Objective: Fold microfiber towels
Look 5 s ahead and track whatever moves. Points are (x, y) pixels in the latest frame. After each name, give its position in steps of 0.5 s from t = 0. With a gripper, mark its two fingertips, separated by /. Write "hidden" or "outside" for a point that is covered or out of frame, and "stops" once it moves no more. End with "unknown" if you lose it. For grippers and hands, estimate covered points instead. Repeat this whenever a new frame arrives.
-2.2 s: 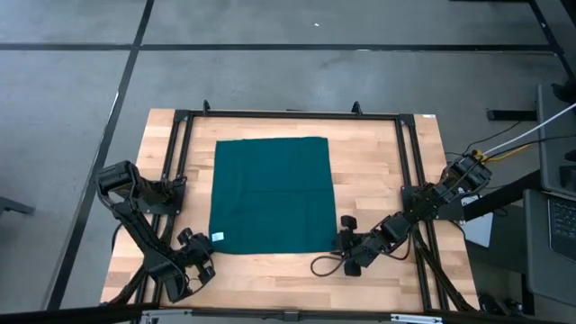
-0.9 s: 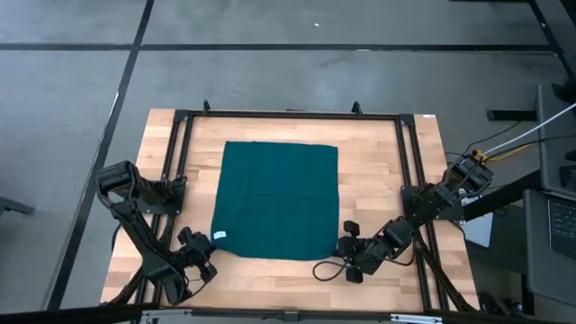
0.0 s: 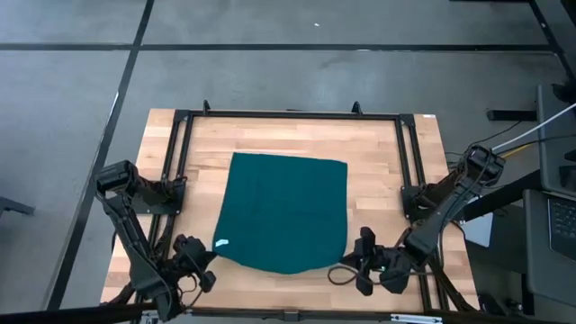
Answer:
teal microfiber towel: (283, 212) (286, 218) (289, 239) (290, 228) (292, 216) stops
robot's left gripper: (217, 253)/(217, 253) (222, 256)/(222, 256) (222, 272)/(222, 272) (225, 228)/(225, 228) (225, 199)/(225, 199) (230, 194)/(230, 194) (233, 187)/(234, 187) (232, 181)/(238, 184) (240, 215)/(243, 219) (247, 241)/(247, 241) (261, 218)/(262, 218)
robot's right gripper: (339, 261)/(339, 261) (341, 266)/(341, 266) (334, 293)/(334, 293) (350, 253)/(351, 253) (357, 226)/(357, 226) (357, 227)/(357, 226) (358, 219)/(358, 219) (356, 212)/(360, 207) (348, 234)/(353, 227) (353, 246)/(354, 242) (362, 259)/(362, 256)

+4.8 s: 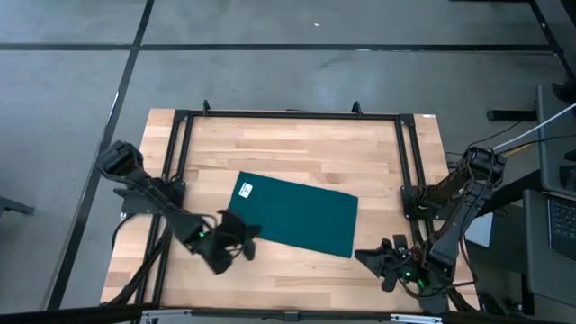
teal microfiber towel: (292, 214) (292, 214) (298, 209) (301, 191) (301, 191) (299, 196) (297, 201) (283, 216) (268, 210) stops
robot's left gripper: (263, 229)/(263, 229) (253, 212)/(253, 212) (253, 200)/(253, 200) (271, 165)/(271, 165) (302, 221)/(302, 222) (312, 230)/(312, 230) (300, 232)/(300, 232) (265, 254)/(265, 254) (249, 232)/(249, 232) (238, 267)/(238, 267) (231, 262)/(231, 263)
robot's right gripper: (355, 254)/(355, 251) (367, 267)/(366, 263) (376, 268)/(375, 265) (376, 269)/(375, 265) (377, 269)/(376, 266) (379, 271)/(378, 266) (379, 272)/(379, 266) (378, 272)/(378, 266) (357, 282)/(356, 278) (330, 287)/(330, 282) (310, 291)/(309, 285)

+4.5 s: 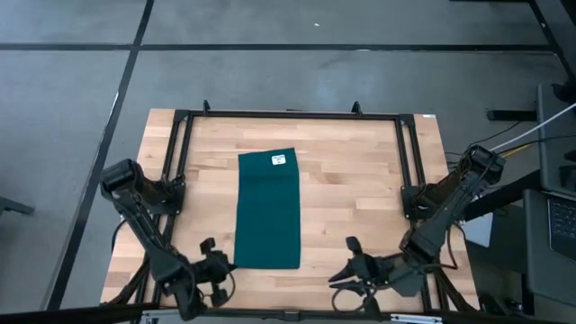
robot's left gripper: (238, 267)/(238, 267) (231, 262)/(231, 263) (234, 263)/(234, 269) (234, 270)/(234, 272) (239, 267)/(239, 271) (239, 264)/(239, 270) (239, 265)/(239, 271) (235, 277)/(236, 279) stops
robot's right gripper: (330, 287)/(330, 282) (310, 291)/(309, 285) (307, 283)/(306, 275) (300, 277)/(299, 270) (297, 273)/(296, 263) (294, 275)/(292, 264) (292, 271)/(291, 261) (294, 278)/(293, 272) (292, 279)/(290, 266) (292, 280)/(291, 269) (290, 274)/(290, 267)

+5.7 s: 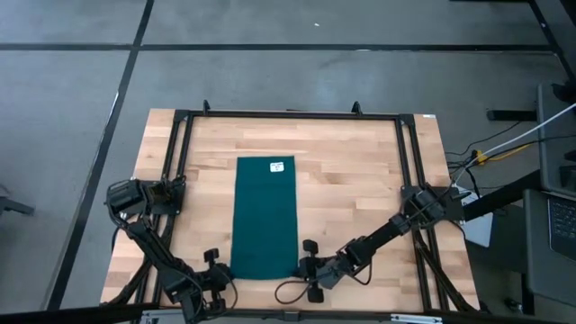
teal microfiber towel: (265, 219) (272, 230) (274, 243) (275, 236) (277, 230) (278, 224) (278, 222) stops
robot's left gripper: (233, 278)/(233, 278) (238, 286)/(238, 286) (245, 291)/(245, 291) (250, 269)/(250, 269) (252, 232)/(252, 232) (255, 215)/(256, 215) (254, 215)/(254, 215) (256, 205)/(256, 205) (255, 200)/(256, 201) (254, 193)/(260, 197) (251, 200)/(257, 205)
robot's right gripper: (293, 276)/(293, 275) (295, 289)/(295, 289) (292, 302)/(292, 302) (297, 290)/(297, 289) (305, 251)/(305, 251) (306, 232)/(306, 231) (303, 226)/(303, 225) (303, 218)/(303, 218) (303, 212)/(303, 210) (304, 209)/(306, 199) (302, 214)/(303, 208)

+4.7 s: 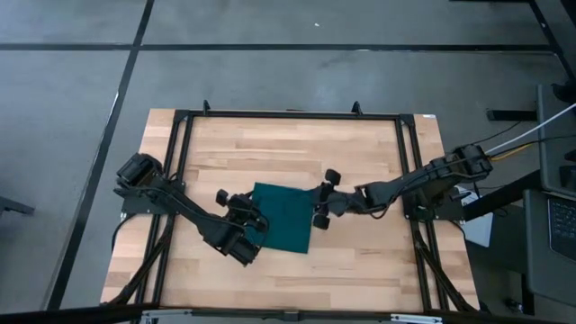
robot's left gripper: (255, 192)/(261, 196) (247, 210)/(252, 216) (242, 219)/(243, 227) (252, 211)/(252, 219) (257, 209)/(257, 216) (258, 211)/(257, 218) (259, 209)/(259, 217) (258, 210)/(258, 217) (262, 213)/(261, 220) stops
robot's right gripper: (305, 201)/(308, 193) (306, 223)/(306, 218) (311, 234)/(310, 221) (306, 229)/(306, 218) stops

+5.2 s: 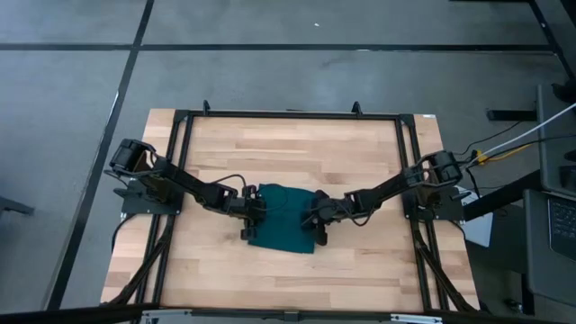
teal microfiber towel: (284, 218) (282, 222) (282, 225) (281, 224) (280, 222) (280, 220) (282, 221) (283, 223) (284, 225) (280, 232) (275, 241)
robot's left gripper: (264, 214)/(264, 221) (262, 220)/(262, 221) (262, 219)/(262, 219) (263, 217)/(263, 219) (261, 211)/(261, 216) (259, 218)/(259, 223) (259, 213)/(258, 218) (263, 219)/(262, 224) (259, 220)/(259, 225) (257, 226)/(257, 226) (265, 232)/(265, 232)
robot's right gripper: (304, 229)/(305, 219) (304, 229)/(304, 226) (305, 233)/(305, 233) (303, 234)/(304, 225) (298, 232)/(300, 221) (301, 230)/(303, 217) (302, 229)/(304, 216) (304, 233)/(306, 221) (305, 231)/(306, 225) (305, 239)/(305, 239) (290, 243)/(290, 242)

